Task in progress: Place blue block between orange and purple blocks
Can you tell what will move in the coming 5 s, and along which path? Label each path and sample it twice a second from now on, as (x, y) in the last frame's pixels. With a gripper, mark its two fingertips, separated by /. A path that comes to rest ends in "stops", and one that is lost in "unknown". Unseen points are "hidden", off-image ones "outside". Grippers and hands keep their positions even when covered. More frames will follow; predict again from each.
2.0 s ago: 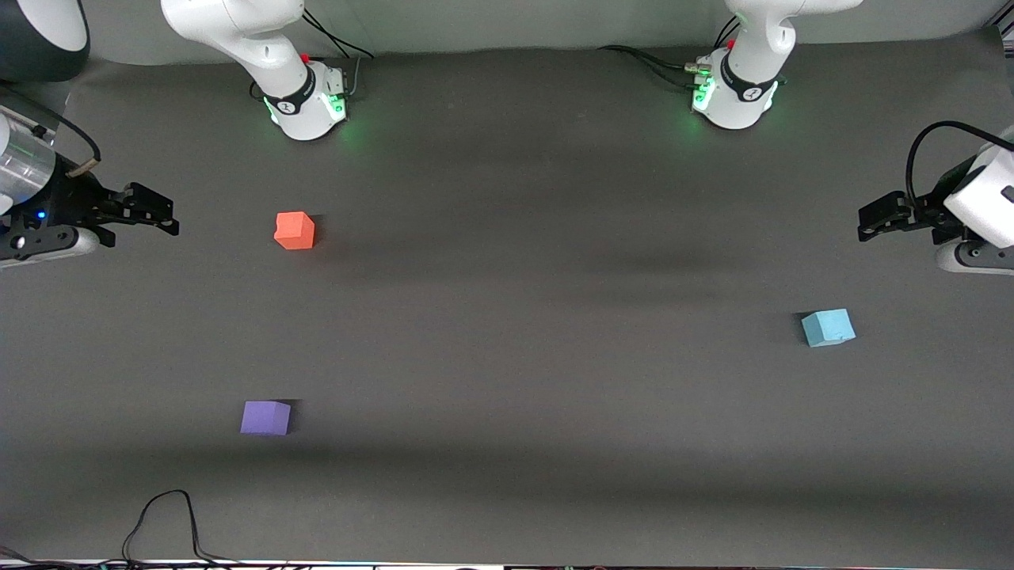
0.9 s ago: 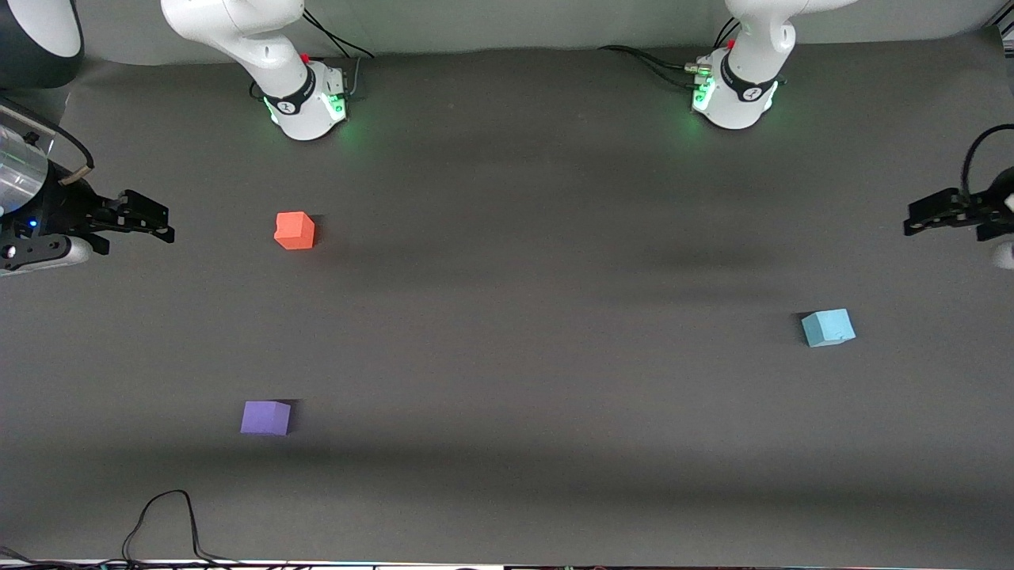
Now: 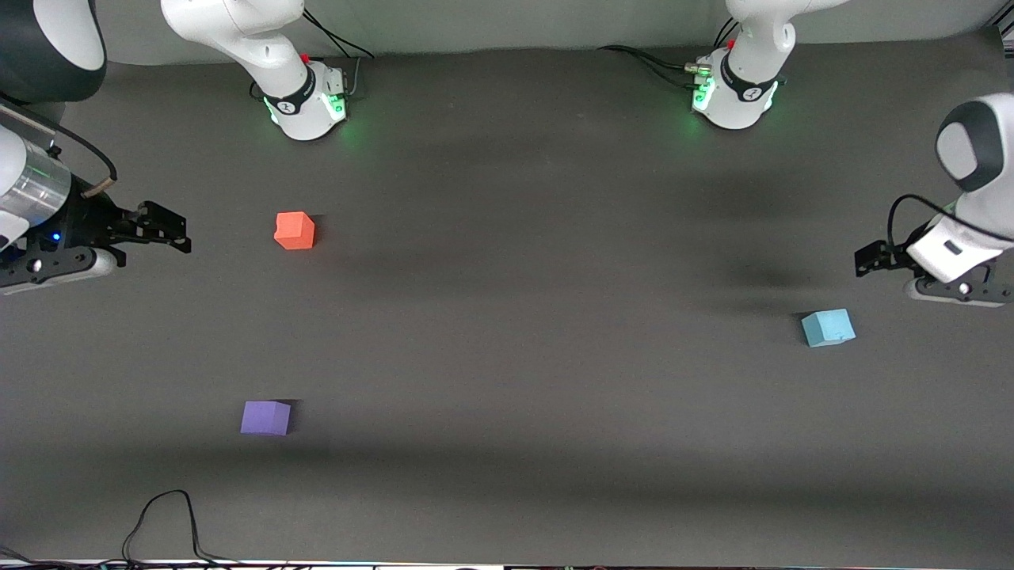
light blue block: (827, 328) (827, 328) (827, 328) (827, 328) (832, 332) (833, 335) (782, 323) (605, 277) (530, 275) (505, 290) (505, 290)
robot's left gripper: (860, 272)/(914, 277) (824, 310)/(871, 315) (807, 314)/(851, 319) (810, 324)/(854, 329) (811, 327)/(840, 328) (834, 337)/(864, 339) (768, 326)/(803, 327) (572, 279)/(604, 277) (493, 274)/(521, 274) (493, 288)/(519, 289) (481, 289)/(523, 290)

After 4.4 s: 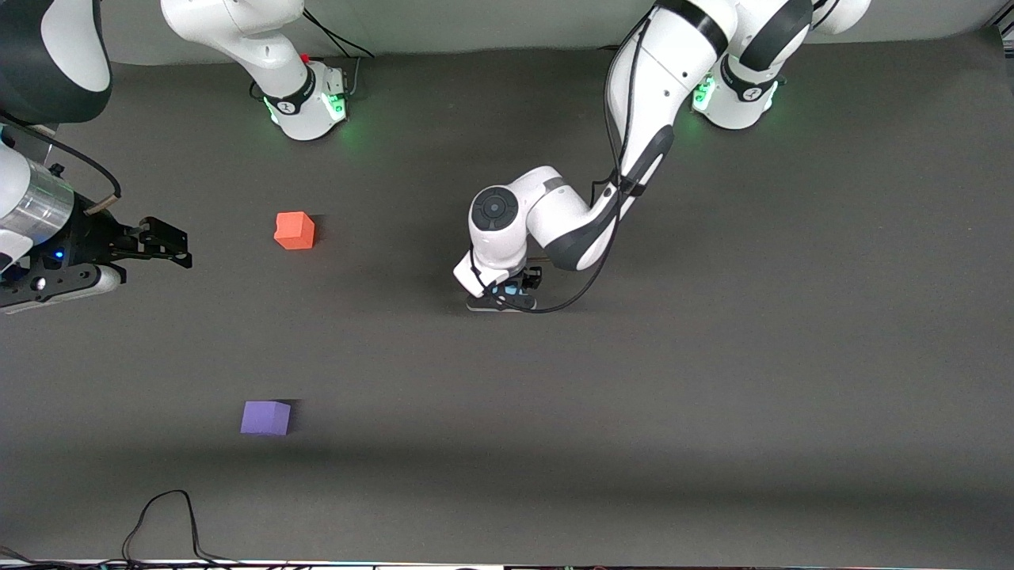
robot's left gripper: (493, 289)/(519, 289) (482, 288)/(522, 289) (528, 299)/(579, 294) (719, 288)/(778, 283) (818, 251)/(879, 247) (844, 255)/(906, 253) (857, 250)/(921, 247) (854, 248)/(918, 247) stops
robot's right gripper: (128, 276)/(188, 263) (132, 279)/(192, 265) (144, 283)/(202, 268) (237, 257)/(292, 241) (377, 188)/(433, 175) (425, 226)/(475, 218) (461, 262)/(505, 257) (471, 284)/(513, 282) (481, 291)/(521, 291) stops

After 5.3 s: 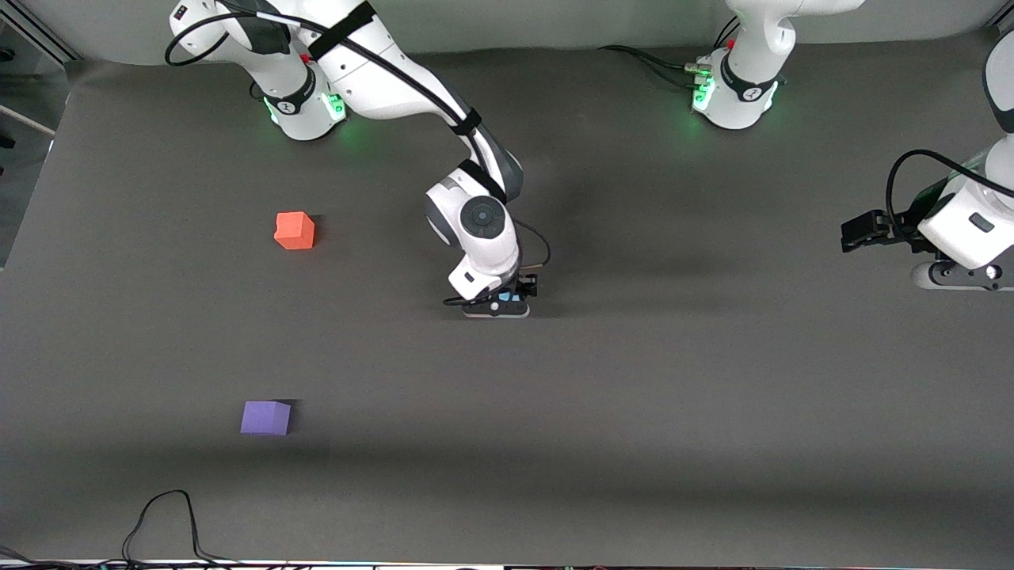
light blue block: (505, 290) (504, 275) (443, 255) (296, 244) (209, 258) (235, 288) (266, 310) (281, 319) stops
robot's right gripper: (490, 298)/(520, 298) (493, 289)/(520, 290) (440, 252)/(473, 250) (284, 247)/(319, 238) (192, 259)/(221, 251) (229, 295)/(256, 290) (263, 319)/(287, 314) (274, 327)/(297, 322) (268, 330)/(304, 323) (242, 320)/(280, 311) (187, 292)/(231, 279)

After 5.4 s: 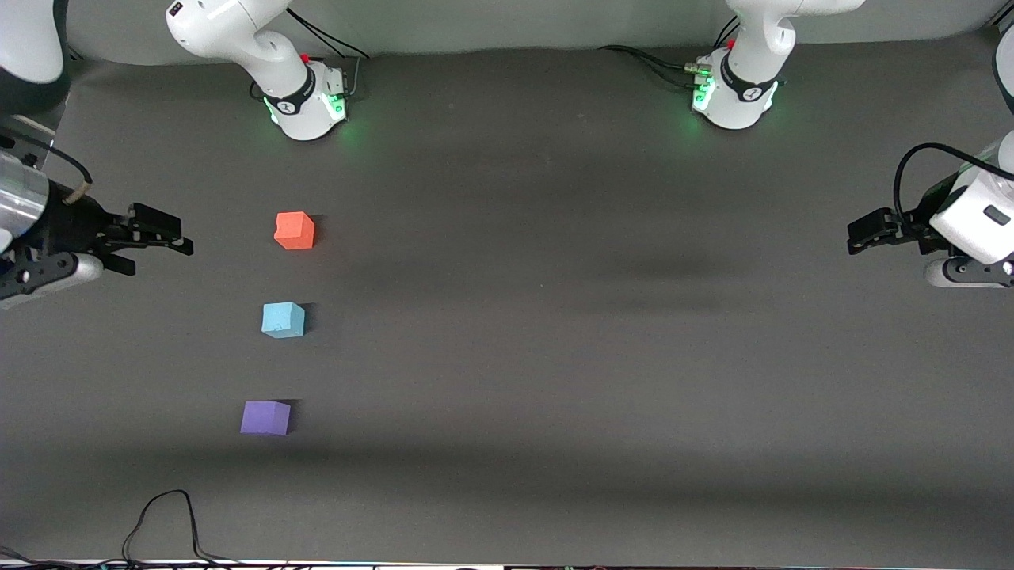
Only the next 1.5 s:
robot's right gripper: (136, 268)/(189, 249) (149, 269)/(204, 248) (164, 276)/(221, 257) (159, 256)/(212, 241)

